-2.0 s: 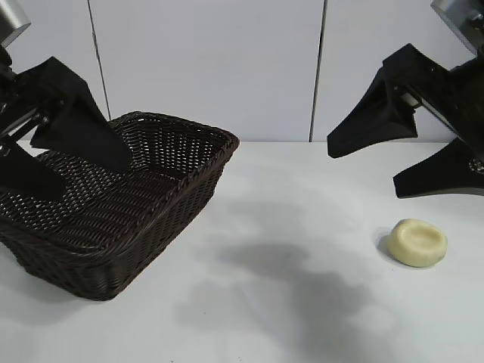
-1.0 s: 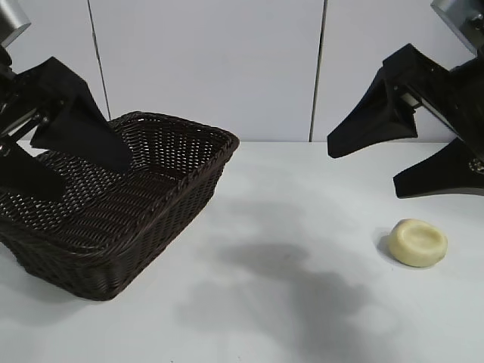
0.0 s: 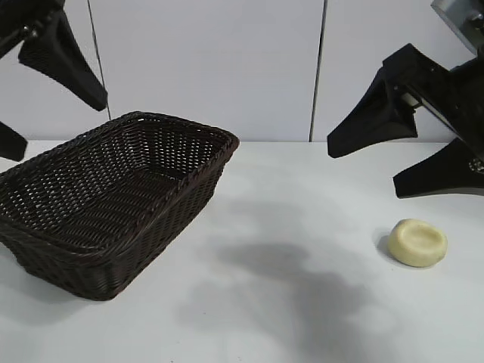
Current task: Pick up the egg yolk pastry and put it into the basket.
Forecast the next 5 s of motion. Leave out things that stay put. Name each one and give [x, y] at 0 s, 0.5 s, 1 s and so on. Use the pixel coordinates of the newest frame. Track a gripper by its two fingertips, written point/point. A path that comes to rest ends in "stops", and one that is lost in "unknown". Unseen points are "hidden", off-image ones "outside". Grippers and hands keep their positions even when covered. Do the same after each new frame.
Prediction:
dark brown wicker basket: [115, 202] [115, 202] [115, 202] [115, 202] [115, 202] [131, 205] [139, 203] [136, 162] [141, 189] [166, 200] [173, 210]
robot's left gripper: [42, 156]/[92, 127] outside/[25, 161] outside/[45, 200] outside/[57, 236] [2, 295]/[55, 256] [36, 270]/[44, 263] [40, 259]/[48, 253] [29, 186]/[37, 181] [21, 199]/[29, 196] [65, 218]/[72, 216] [75, 214]/[82, 212]
robot's right gripper: [344, 166]/[388, 194] [344, 166]/[388, 194] [344, 166]/[388, 194] [344, 166]/[388, 194] [344, 166]/[389, 194] [344, 166]/[389, 194] [344, 167]/[389, 194] [346, 170]/[391, 196] [347, 173]/[392, 198] stops

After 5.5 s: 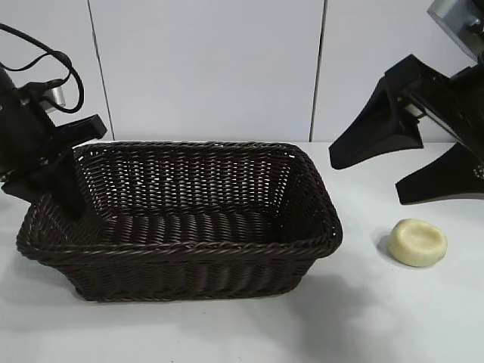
robot's left gripper: [77, 228]/[84, 226] [60, 218]/[105, 202] [3, 163]/[52, 157] outside outside outside stops
robot's right gripper: [347, 177]/[392, 202] [347, 177]/[392, 202] [347, 177]/[392, 202] [347, 177]/[392, 202] [347, 177]/[392, 202] [347, 177]/[392, 202] [347, 177]/[392, 202] [347, 177]/[392, 203] [344, 179]/[390, 207] [344, 140]/[390, 171] [425, 124]/[477, 143]

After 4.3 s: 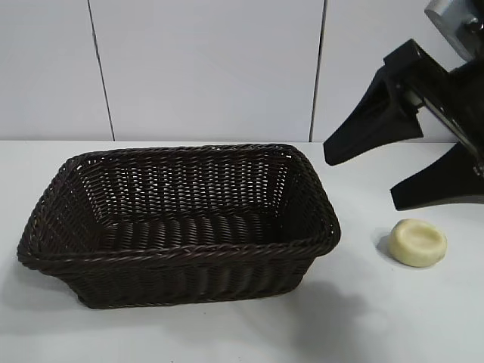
pale yellow egg yolk pastry: [417, 243] [417, 243] [417, 243] [417, 243] [417, 242] [415, 201] [376, 126] [277, 105] [203, 148] [202, 200] [206, 227]
robot's right gripper: [341, 175]/[386, 206] [393, 121]/[446, 141] [416, 164]/[466, 182] [399, 226]/[447, 243] [410, 238]/[440, 248] [431, 233]/[433, 234] [422, 93]/[424, 94] [287, 97]/[288, 98] [206, 133]/[208, 134] [197, 194]/[202, 196] [173, 189]/[221, 202]

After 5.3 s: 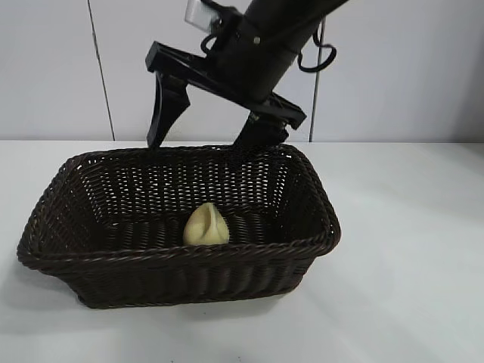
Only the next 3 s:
robot's right gripper: [162, 156]/[213, 171] [275, 119]/[323, 118] [432, 104]/[482, 104] outside outside outside outside

